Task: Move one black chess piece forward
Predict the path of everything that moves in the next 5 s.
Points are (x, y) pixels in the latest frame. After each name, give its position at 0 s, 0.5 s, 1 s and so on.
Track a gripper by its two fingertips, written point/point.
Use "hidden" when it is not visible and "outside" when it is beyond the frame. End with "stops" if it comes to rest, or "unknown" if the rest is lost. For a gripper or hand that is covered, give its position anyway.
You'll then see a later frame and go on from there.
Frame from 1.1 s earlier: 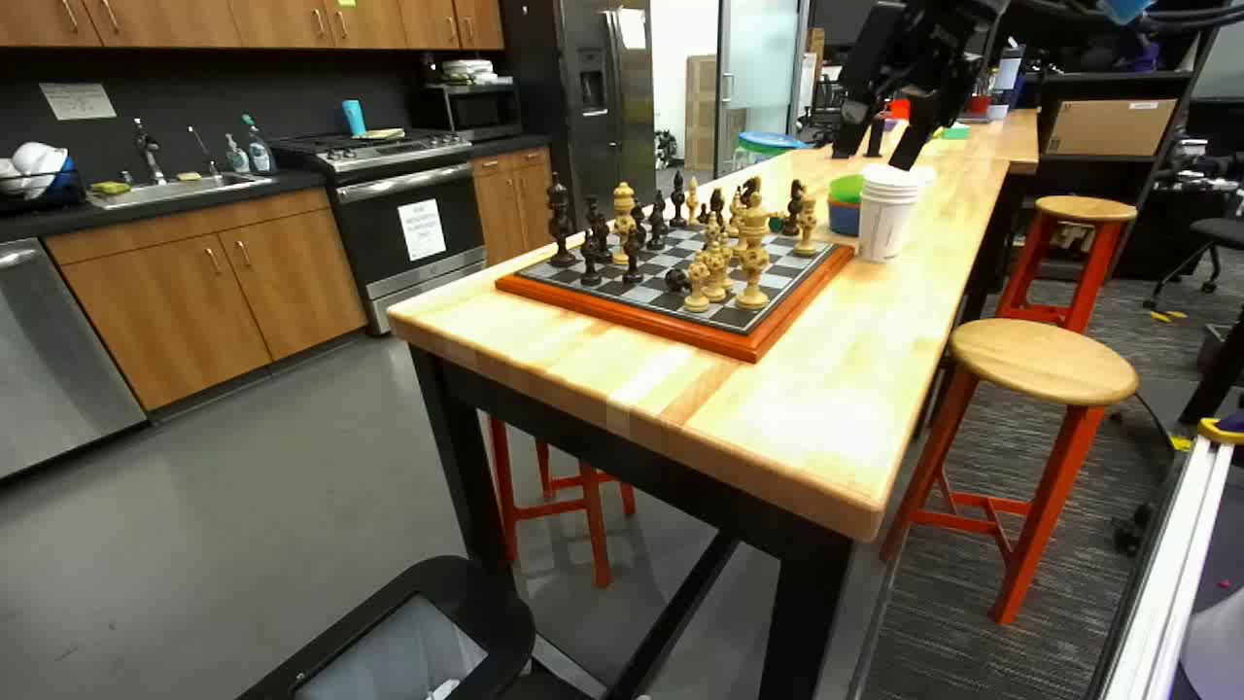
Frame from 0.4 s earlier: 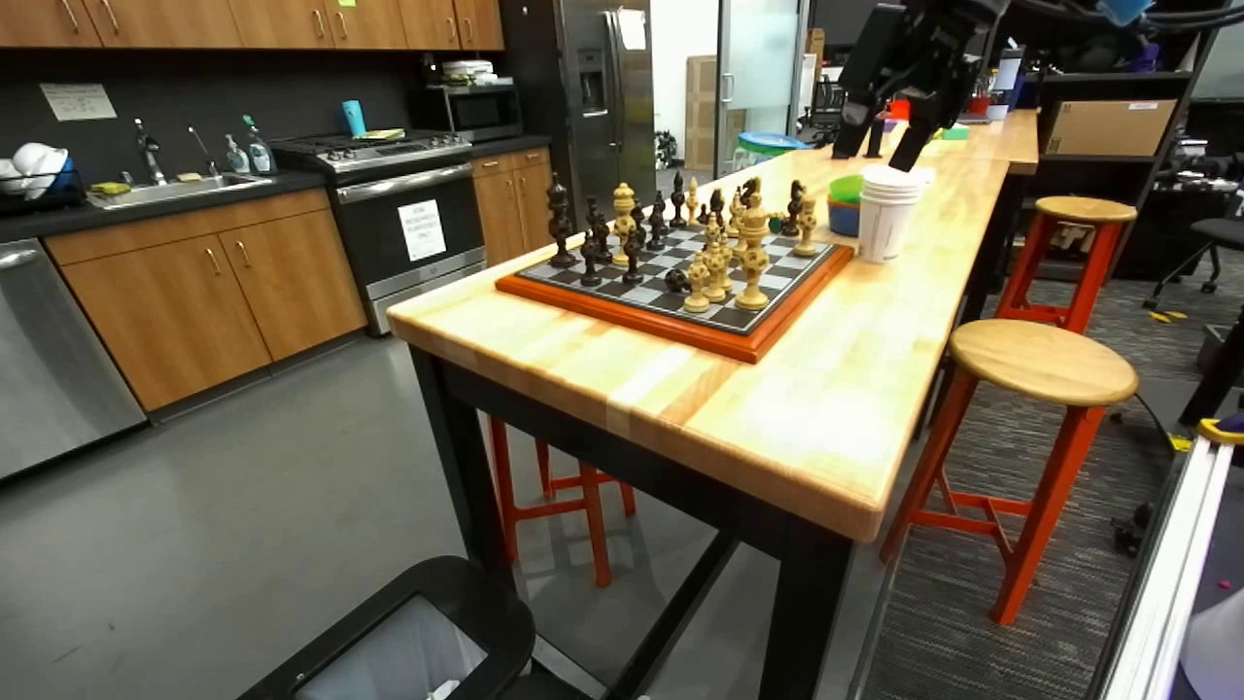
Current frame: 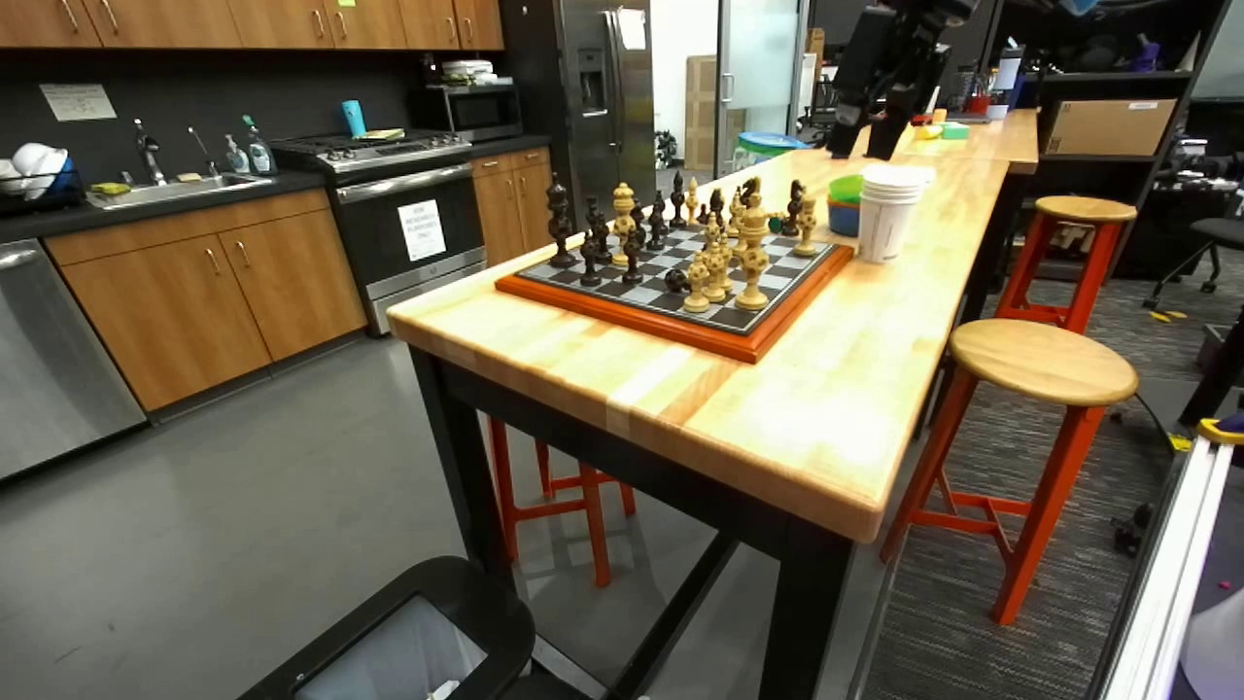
gripper: (872, 163)/(835, 159) (792, 142)/(765, 153) (768, 140)/(740, 153) (732, 143)/(712, 158) (692, 167)/(681, 185) (674, 179)/(664, 199) (661, 185)/(649, 205) (668, 198)/(656, 216) (663, 209)/(651, 224) (662, 216)/(649, 230) (660, 225)/(652, 234)

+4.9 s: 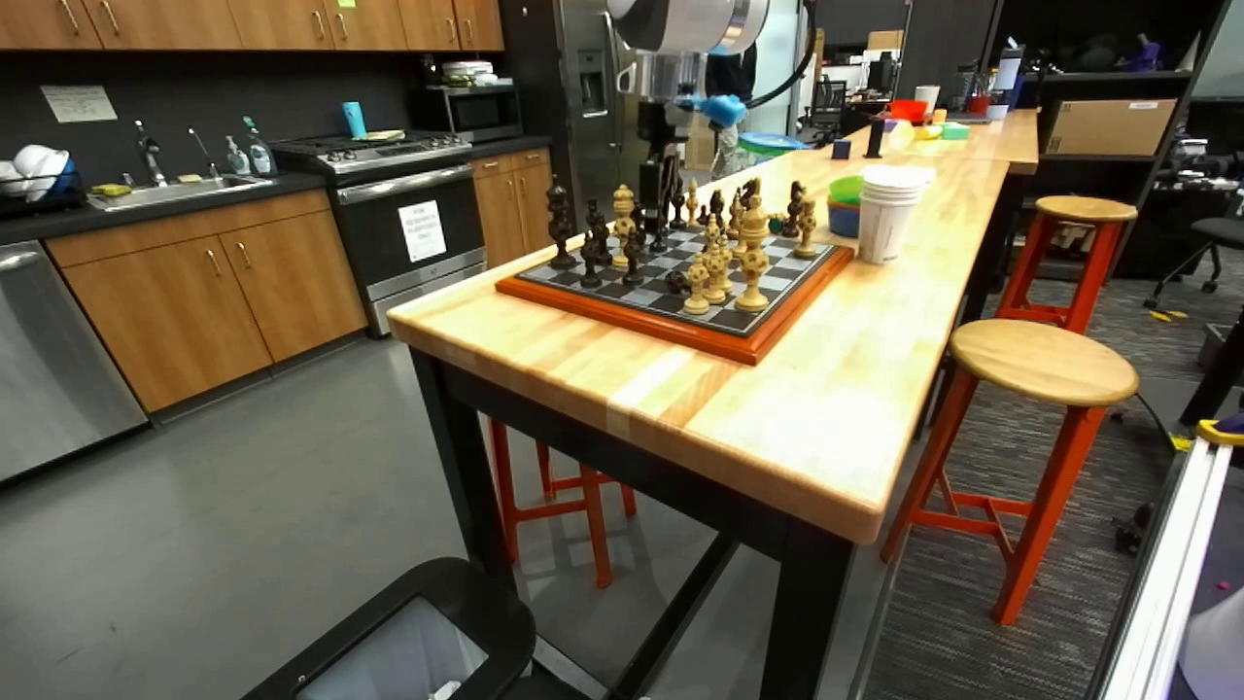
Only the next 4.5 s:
black chess pawn: (657, 231) (666, 231) (676, 231) (690, 230) (688, 231) (686, 233) stops
gripper: (660, 224)/(651, 233) (663, 230)/(659, 233) (681, 229)/(678, 233) (692, 230)/(688, 233) (690, 230)/(686, 233) (686, 232)/(682, 235) (685, 232)/(681, 235) (682, 232)/(677, 237) (684, 216)/(671, 225) (711, 136)/(697, 145)

